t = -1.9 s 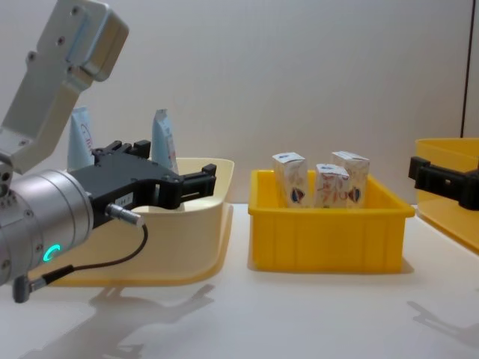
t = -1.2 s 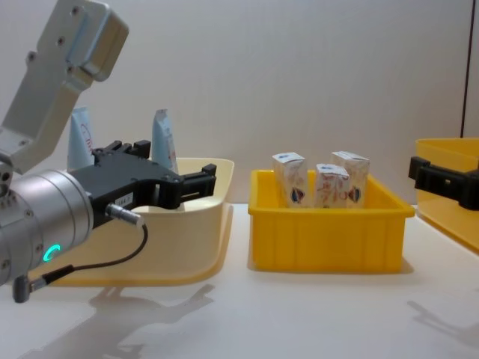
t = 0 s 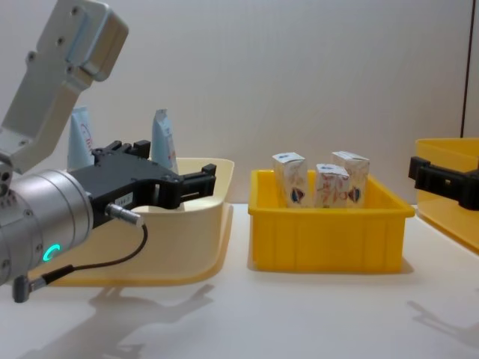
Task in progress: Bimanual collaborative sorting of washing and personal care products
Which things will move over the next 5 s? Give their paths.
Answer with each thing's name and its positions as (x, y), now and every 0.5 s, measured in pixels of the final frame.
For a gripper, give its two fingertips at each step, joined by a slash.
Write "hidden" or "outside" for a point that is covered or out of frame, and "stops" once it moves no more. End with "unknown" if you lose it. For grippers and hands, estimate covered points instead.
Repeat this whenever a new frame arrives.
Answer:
blue and white cleanser tube: (165, 173) (165, 173) (165, 173) (166, 173) (168, 173) (170, 174) (175, 159) (192, 96) (235, 64) (290, 82) (304, 88)
left gripper: (144, 150)/(211, 177) (131, 147)/(198, 165) (129, 148)/(194, 159) (138, 148)/(197, 156) (147, 150)/(191, 157) (156, 153)/(186, 157) (163, 137)/(188, 139) (180, 67)/(204, 70) (225, 28)/(245, 28) (282, 42)/(301, 40) (298, 48)/(317, 47)

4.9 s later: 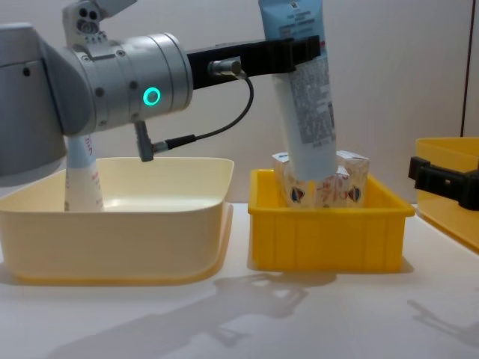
blue and white cleanser tube: (302, 87) (309, 89) (312, 90) (313, 90) (313, 90) (313, 90) (313, 90) (313, 90) (310, 91) (330, 88) (355, 85)
left gripper: (297, 48)/(316, 46) (304, 49)/(323, 47) (307, 49)/(326, 47) (307, 49)/(327, 47) (308, 49)/(327, 47) (308, 49)/(327, 47) (308, 49)/(327, 47) (308, 49)/(327, 47) (308, 49)/(327, 47) (306, 49)/(334, 47) (303, 48)/(344, 46)
right gripper: (414, 168)/(478, 160) (401, 168)/(468, 158) (373, 160)/(431, 147) (348, 140)/(398, 128) (327, 135)/(373, 124) (307, 134)/(350, 123) (299, 135)/(341, 124) (292, 132)/(336, 122) (292, 130)/(323, 122) (314, 127)/(340, 120) (340, 125)/(366, 118)

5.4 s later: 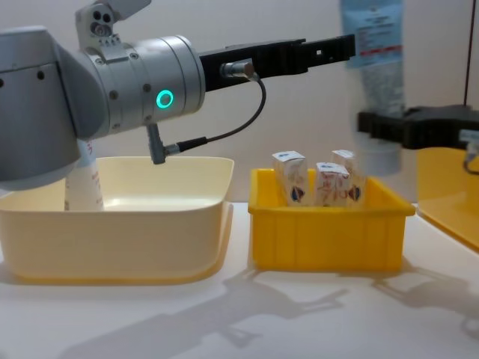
left gripper: (302, 48)/(351, 46) (302, 48)/(351, 46) (302, 48)/(351, 46) (302, 48)/(351, 46) (302, 48)/(351, 46) (296, 51)/(348, 49) (283, 59)/(341, 58) (270, 67)/(333, 67) (205, 116)/(268, 132) (173, 135)/(238, 158) (149, 147)/(215, 173)
right gripper: (362, 123)/(387, 116) outside outside outside outside outside outside outside outside outside (414, 168)/(478, 160)

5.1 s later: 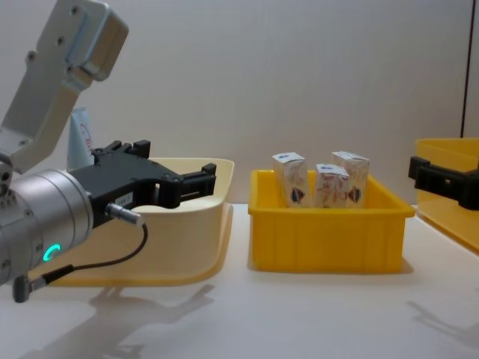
white soap box with pink pattern: (331, 203) (331, 203) (331, 203) (331, 203) (331, 203) (330, 198) (329, 193) (348, 153) (418, 92) hidden hidden
right gripper: (414, 168)/(478, 160) (398, 168)/(466, 161) (362, 169)/(427, 162) (329, 174)/(391, 168) (307, 183)/(367, 179) (307, 182)/(355, 179) (312, 178)/(345, 176) (334, 137)/(362, 136) (407, 72)/(437, 72) outside outside

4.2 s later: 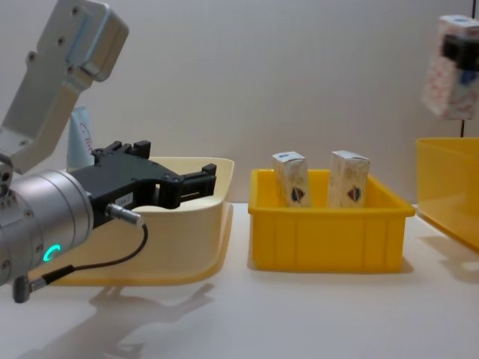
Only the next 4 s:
right gripper: (446, 47)/(477, 46) outside outside outside outside outside outside outside (468, 108)/(478, 103)

